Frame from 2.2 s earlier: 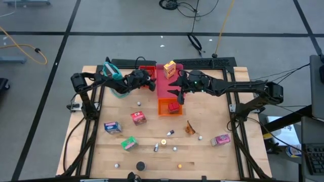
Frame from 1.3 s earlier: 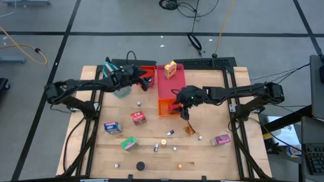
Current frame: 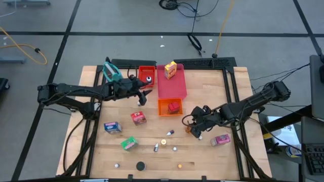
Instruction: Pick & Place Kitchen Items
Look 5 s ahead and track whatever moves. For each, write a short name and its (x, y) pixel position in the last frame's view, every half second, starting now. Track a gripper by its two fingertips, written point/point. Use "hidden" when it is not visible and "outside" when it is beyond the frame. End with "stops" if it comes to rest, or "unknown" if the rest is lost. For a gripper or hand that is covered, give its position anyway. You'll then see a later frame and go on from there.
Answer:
amber snack packet: (190, 129) (190, 127) (188, 126) (181, 117) (171, 105) (164, 101) (160, 102) stops
robot's left gripper: (149, 84)/(152, 90) (149, 84)/(152, 90) (149, 84)/(152, 90) (153, 88)/(155, 95) (157, 90)/(157, 98) (159, 90)/(160, 98) (160, 92)/(161, 100) (161, 93)/(161, 101) (160, 94)/(160, 101) (160, 97)/(160, 98) (160, 97)/(160, 97)
robot's right gripper: (190, 125)/(192, 121) (191, 127)/(193, 124) (190, 125)/(190, 125) (183, 117)/(183, 117) (173, 105)/(173, 105) (167, 99)/(167, 99) (163, 98)/(163, 98) (164, 99)/(164, 99) stops

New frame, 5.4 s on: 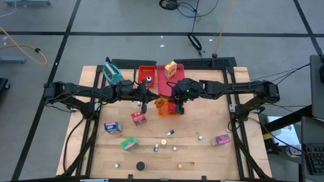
robot's right gripper: (168, 101)/(168, 99) (175, 94)/(176, 92) (177, 94)/(178, 92) (177, 94)/(177, 92) (176, 94)/(177, 91) (176, 94)/(177, 91) (176, 94)/(177, 92) (177, 94)/(177, 92) (180, 105)/(181, 102) (189, 121)/(190, 119) (196, 133)/(196, 131)

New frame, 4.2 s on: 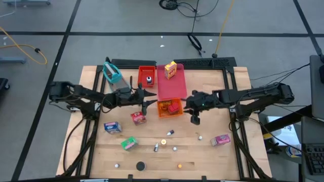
robot's right gripper: (184, 112)/(184, 109) (193, 126)/(193, 124) (199, 136)/(199, 134) (208, 144)/(207, 144) (213, 160)/(213, 160) (214, 161)/(214, 160) (212, 159)/(212, 159) (209, 153)/(208, 151) (212, 153)/(211, 148) (217, 145)/(216, 143) (220, 135)/(220, 134)

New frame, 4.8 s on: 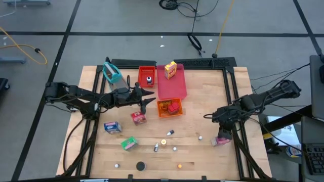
robot's right gripper: (219, 138)/(219, 137) (220, 135)/(220, 134) (219, 136)/(219, 135) (218, 136)/(218, 135) (214, 137)/(214, 136) (215, 135)/(215, 134) (216, 138)/(216, 137) (217, 144)/(217, 139) (220, 145)/(220, 138) (222, 144)/(221, 137) (221, 143)/(221, 136)

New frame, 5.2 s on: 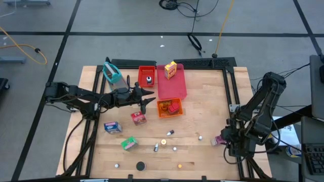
magenta carton: (221, 140) (221, 140) (220, 140) (220, 140) (220, 141) (220, 141) (219, 137) (214, 128) (201, 111) (188, 94) (182, 89)
robot's right gripper: (221, 142)/(221, 135) (221, 141)/(221, 134) (221, 142)/(221, 134) (220, 141)/(221, 134) (221, 137)/(221, 137) (220, 137)/(220, 137) (219, 134)/(219, 134) (213, 127)/(213, 127) (200, 106)/(200, 106) (189, 92)/(189, 92) (183, 83)/(183, 83)

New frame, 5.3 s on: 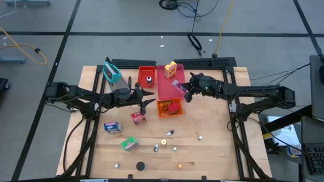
robot's left gripper: (155, 94)/(156, 99) (155, 94)/(156, 99) (155, 94)/(156, 99) (155, 94)/(156, 99) (155, 94)/(156, 99) (149, 101)/(149, 107) (140, 109)/(139, 119) (136, 111)/(136, 120) (135, 110)/(136, 120) (136, 112)/(138, 120) (141, 109)/(141, 112)

